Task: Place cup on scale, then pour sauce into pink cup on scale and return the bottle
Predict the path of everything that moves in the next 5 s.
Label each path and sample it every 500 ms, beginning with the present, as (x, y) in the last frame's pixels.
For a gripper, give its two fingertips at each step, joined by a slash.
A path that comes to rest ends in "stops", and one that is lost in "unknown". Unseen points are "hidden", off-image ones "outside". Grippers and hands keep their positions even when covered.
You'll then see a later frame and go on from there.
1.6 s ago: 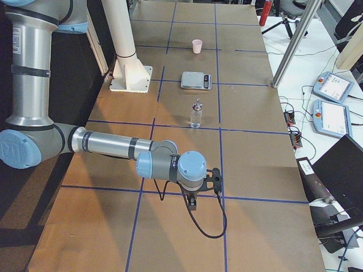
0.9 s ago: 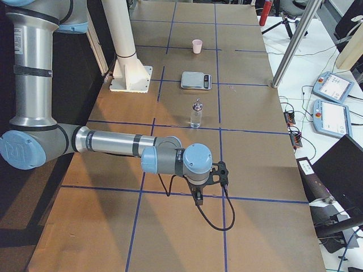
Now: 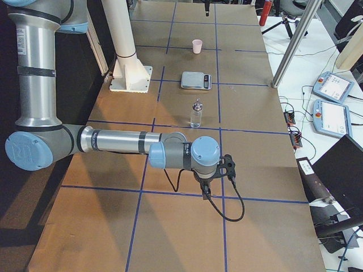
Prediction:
pink cup: (197, 46) (197, 46) (197, 46) (197, 46) (200, 46) (202, 46) (199, 56) (195, 66) (193, 72) stops
robot's left gripper: (209, 10)/(208, 14) (197, 30)/(198, 34) (197, 36)/(199, 41) (196, 40)/(197, 43) (198, 39)/(198, 39) (202, 39)/(202, 39) (195, 54)/(195, 55) (192, 63)/(192, 64) (191, 65)/(191, 66) (193, 52)/(197, 56) (209, 26)/(211, 31)
robot's right gripper: (202, 172)/(205, 193) (204, 171)/(206, 192) (205, 170)/(207, 191) (205, 169)/(207, 190) (206, 168)/(208, 188) (207, 166)/(208, 187) (207, 166)/(209, 187) (207, 165)/(209, 186) (208, 163)/(210, 184) (210, 149)/(212, 169) (196, 113)/(195, 129)

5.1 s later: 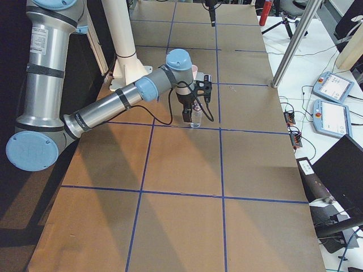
clear glass sauce bottle: (196, 115) (196, 115) (196, 115) (196, 115) (196, 115) (196, 115) (197, 112) (202, 102) (206, 91) (207, 84) (204, 82)
robot's left gripper: (213, 19)/(214, 25) (220, 1)/(217, 8) outside/(217, 5) outside/(217, 5) outside/(217, 5) outside/(217, 5) outside/(217, 5) outside/(217, 4) outside outside/(213, 0) outside
robot's right gripper: (192, 105)/(190, 122) (185, 100)/(182, 113) (185, 107)/(182, 118) (191, 109)/(188, 119) (194, 110)/(192, 120) (196, 113)/(194, 122) (199, 113)/(198, 121) (204, 105)/(204, 111) (208, 91)/(211, 95) (208, 86)/(212, 85) (204, 84)/(207, 78)

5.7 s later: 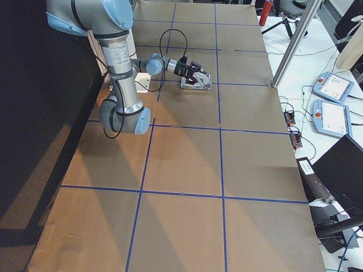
clear glass sauce bottle: (200, 78) (201, 75) (200, 76) (198, 77) (196, 77) (201, 86) (208, 98) (205, 109) (203, 116) (201, 117) (199, 118)
robot's right gripper: (203, 83)/(206, 74) (204, 80)/(207, 71) (203, 80)/(206, 71) (199, 81)/(203, 74) (197, 79)/(201, 77) (201, 82)/(204, 84) (210, 97)/(212, 103) (208, 108)/(208, 116) (206, 116)/(205, 124) (203, 116)/(203, 125) (201, 116)/(201, 125)

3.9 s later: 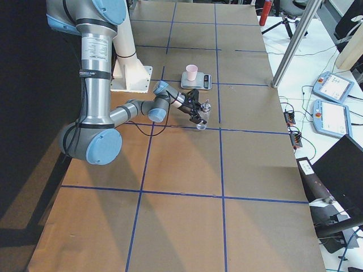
robot's right gripper: (206, 115)/(206, 123) (204, 117)/(204, 125) (202, 116)/(202, 125) (196, 115)/(195, 126) (179, 115)/(178, 123) (173, 104)/(175, 114) (188, 122)/(194, 137) (199, 162)/(207, 179) (199, 177)/(206, 196) (198, 178)/(202, 197) (199, 177)/(200, 197)

